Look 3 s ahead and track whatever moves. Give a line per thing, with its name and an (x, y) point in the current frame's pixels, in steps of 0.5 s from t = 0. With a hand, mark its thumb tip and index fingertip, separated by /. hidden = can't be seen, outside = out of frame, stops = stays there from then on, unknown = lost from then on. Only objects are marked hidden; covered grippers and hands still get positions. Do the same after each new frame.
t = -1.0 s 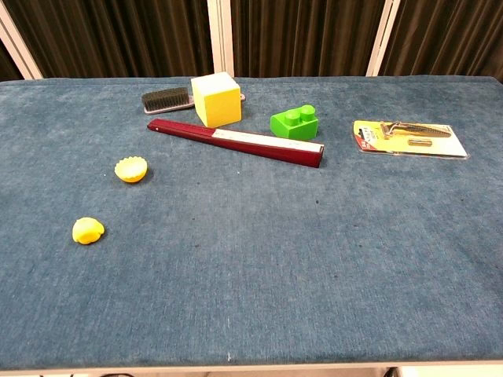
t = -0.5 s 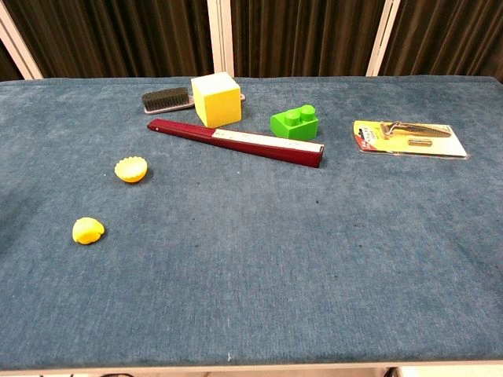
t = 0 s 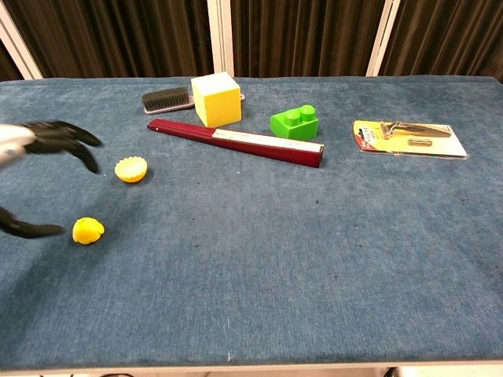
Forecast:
small yellow toy chick: (88, 231) (88, 231) (88, 231) (89, 204) (120, 151) (130, 161) (130, 165)
left robot hand: (63, 229)/(97, 171) (92, 241)/(117, 199) (83, 241)/(101, 210) (84, 215)/(96, 191) (119, 158)/(127, 140) (130, 166)/(137, 150) (129, 164)/(145, 143)

